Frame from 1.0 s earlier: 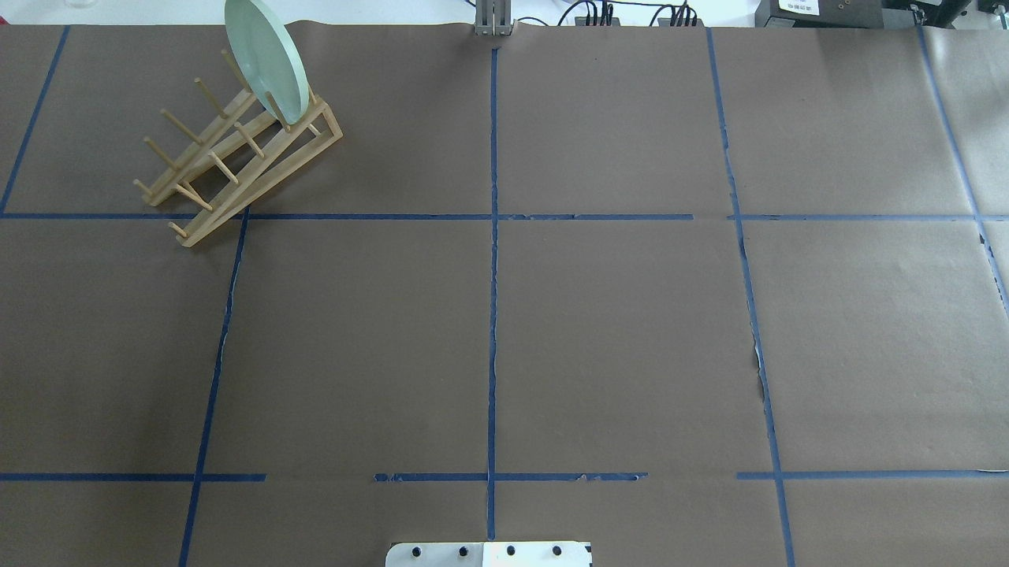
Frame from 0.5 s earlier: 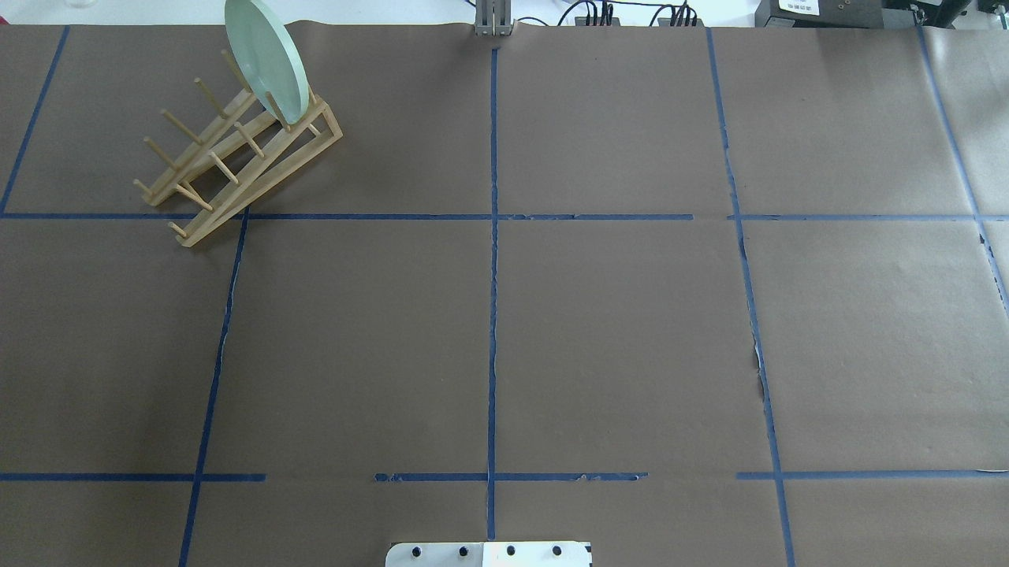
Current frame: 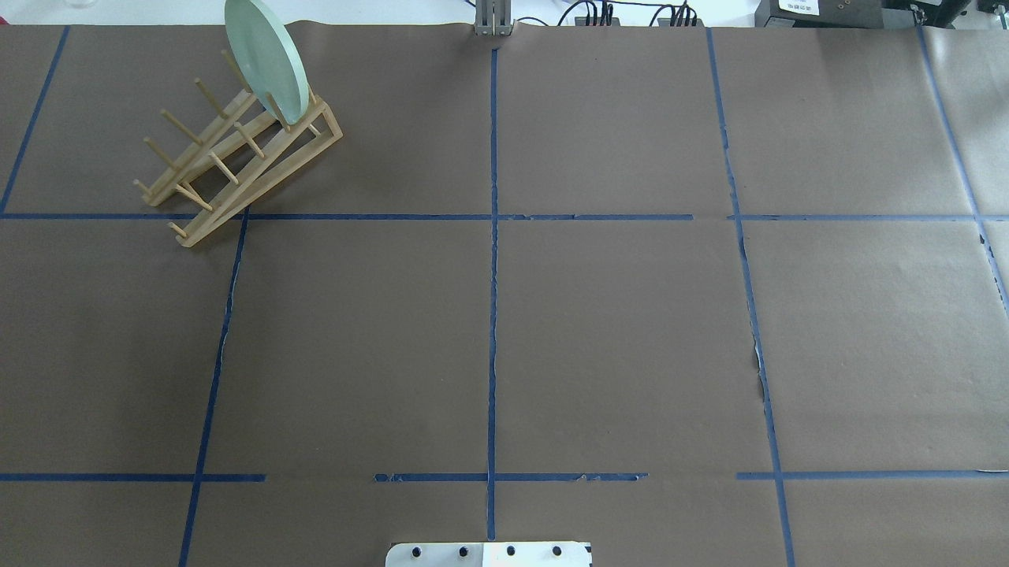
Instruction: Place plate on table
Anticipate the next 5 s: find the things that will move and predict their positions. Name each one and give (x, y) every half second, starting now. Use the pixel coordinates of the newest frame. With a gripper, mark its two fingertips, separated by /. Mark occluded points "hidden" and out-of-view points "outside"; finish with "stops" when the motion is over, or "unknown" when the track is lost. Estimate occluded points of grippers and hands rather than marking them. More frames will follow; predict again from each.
pale green plate: (266, 58) (266, 58) (266, 58) (266, 58) (266, 58) (266, 58) (266, 58) (268, 53) (269, 43) (271, 25) (305, 80)
robot's left gripper: outside outside outside/(32, 12) (150, 56)/outside (220, 39)/outside (235, 28)/outside (249, 16)/outside (257, 1)/outside outside outside (340, 44)/(341, 43)

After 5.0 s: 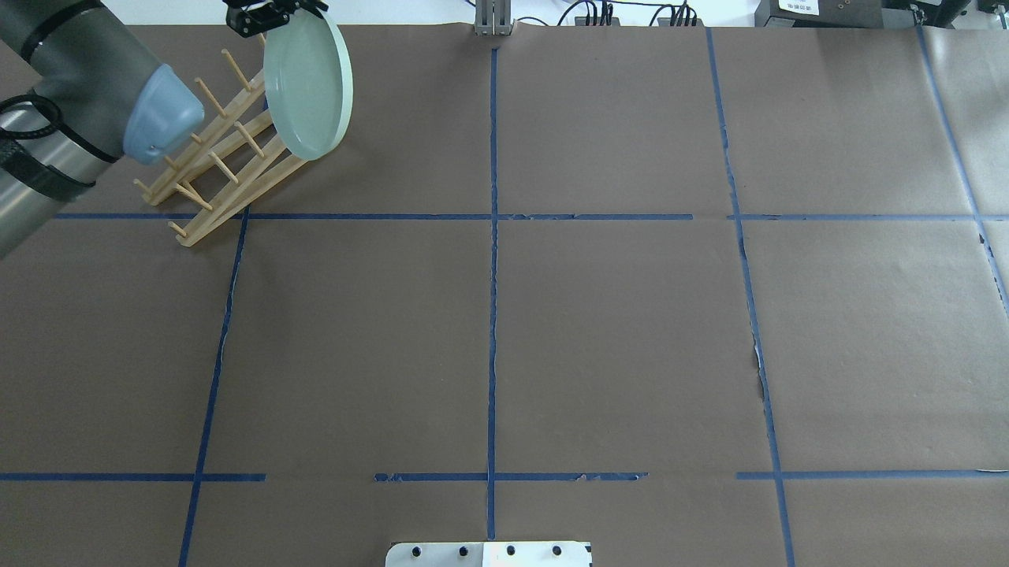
pale green plate: (307, 83) (335, 231) (341, 303) (342, 333) stops
robot's left gripper: (344, 52)/(345, 50) (385, 205)/(387, 204) (393, 297)/(394, 297) (401, 313)/(414, 310) (342, 249)/(406, 239) (149, 139)/(217, 148) outside outside outside outside outside

